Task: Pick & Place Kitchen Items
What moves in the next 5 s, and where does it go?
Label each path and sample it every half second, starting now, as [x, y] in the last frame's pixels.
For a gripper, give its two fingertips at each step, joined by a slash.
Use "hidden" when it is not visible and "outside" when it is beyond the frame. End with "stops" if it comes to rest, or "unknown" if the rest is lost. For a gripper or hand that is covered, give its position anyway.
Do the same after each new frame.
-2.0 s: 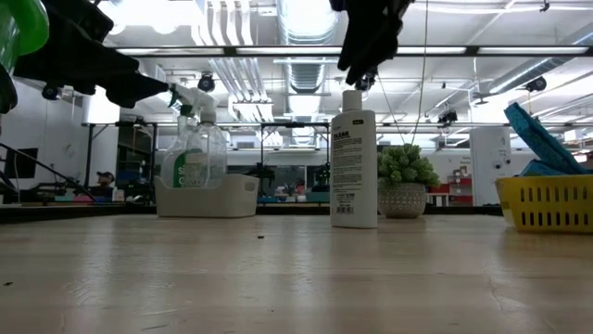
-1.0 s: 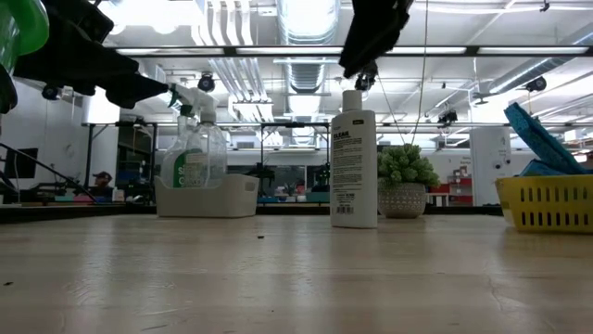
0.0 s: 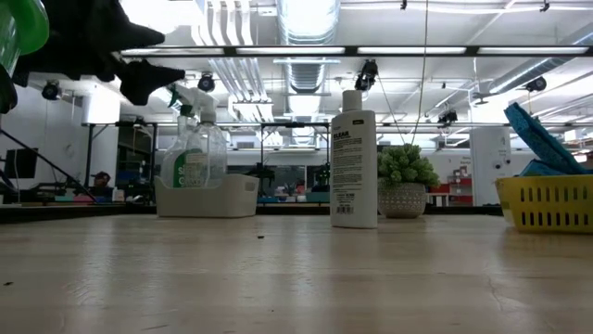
white lotion bottle: [353, 163] [353, 163] [353, 163] [353, 163] [353, 163] [353, 163] [353, 163] [353, 163] [353, 163] [356, 163] [326, 145]
robot's left gripper: [186, 75]/[166, 42] [217, 67]/[194, 33] [298, 83]/[283, 69] [336, 85]/[320, 79] [354, 90]/[344, 84] [353, 96]/[346, 90] [357, 100]/[352, 97] [357, 105]/[351, 103] [361, 100]/[355, 99] [360, 98]/[357, 97] [331, 94]/[328, 91]

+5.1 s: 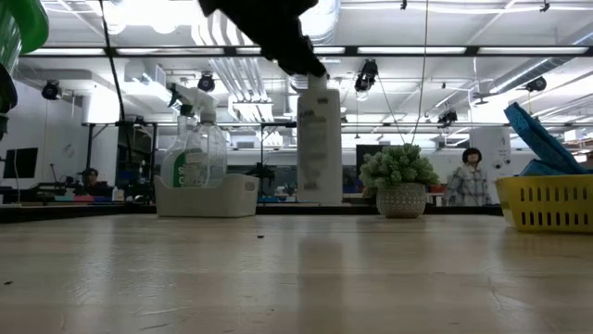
white lotion bottle: [319, 141] [282, 132] [246, 123] [242, 148] [242, 155] [242, 156] [241, 157] [240, 157] [240, 158] [241, 158] [247, 175]
robot's left gripper: [326, 81]/[323, 78] [269, 61]/[271, 57] [243, 78]/[248, 76] [238, 105]/[244, 105] [242, 118]/[248, 118] [239, 121]/[245, 121] [237, 122]/[243, 122] [238, 120]/[244, 120] [236, 122]/[242, 123] [237, 127]/[243, 127] [230, 114]/[240, 114]

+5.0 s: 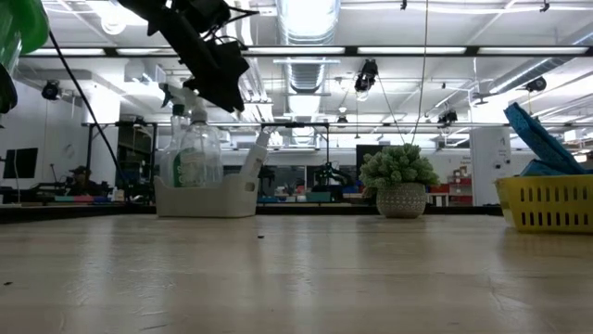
blue sponge: [547, 143] [547, 143] [547, 143] [547, 143] [547, 143] [547, 143] [547, 143] [547, 143] [543, 146] [527, 154] [512, 162]
robot's left gripper: [230, 114]/[240, 114] [249, 70]/[255, 62] [208, 9]/outside [154, 36]/[129, 15] [156, 69]/[133, 45] [139, 57]/[102, 35] [138, 57]/[102, 37] [143, 71]/[109, 55] [152, 95]/[126, 83] [152, 96]/[125, 85] [148, 115]/[120, 103]
robot's right gripper: outside outside outside outside outside outside outside [591, 10]/[509, 48] [513, 70]/[466, 97] [470, 99]/[446, 119] [493, 65]/[459, 85]

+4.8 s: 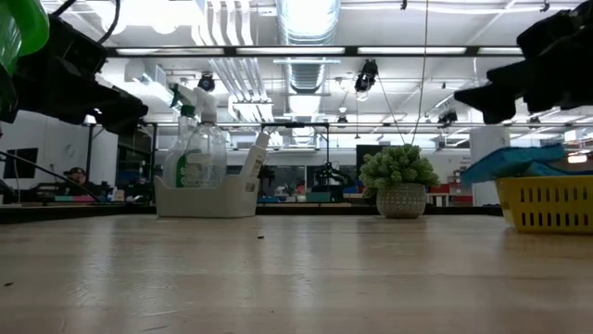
robot's right gripper: [484, 81]/[454, 101] [493, 83]/[458, 100] [497, 65]/[461, 84] [498, 61]/[462, 85] [499, 57]/[462, 81] stops

